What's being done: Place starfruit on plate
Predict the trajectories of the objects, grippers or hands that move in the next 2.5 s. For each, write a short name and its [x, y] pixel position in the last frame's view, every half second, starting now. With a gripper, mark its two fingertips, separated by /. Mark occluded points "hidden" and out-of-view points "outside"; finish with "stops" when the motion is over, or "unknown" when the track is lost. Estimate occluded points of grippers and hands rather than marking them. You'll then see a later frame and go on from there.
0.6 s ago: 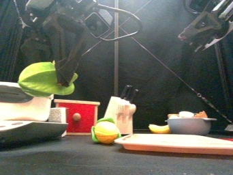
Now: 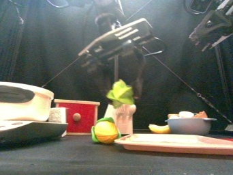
green starfruit: [121, 94] [154, 110] [160, 128] stops
robot's left gripper: [113, 98]/[140, 91] [142, 112]/[171, 104] [140, 117]/[172, 109] [139, 102]/[168, 94] [119, 83]/[138, 75] [107, 77]/[116, 67]
robot's right gripper: [193, 34]/[192, 34] [196, 40]/[195, 41] [196, 41]/[196, 41] [198, 43]/[198, 43] [184, 39]/[183, 40] [170, 56]/[170, 56]

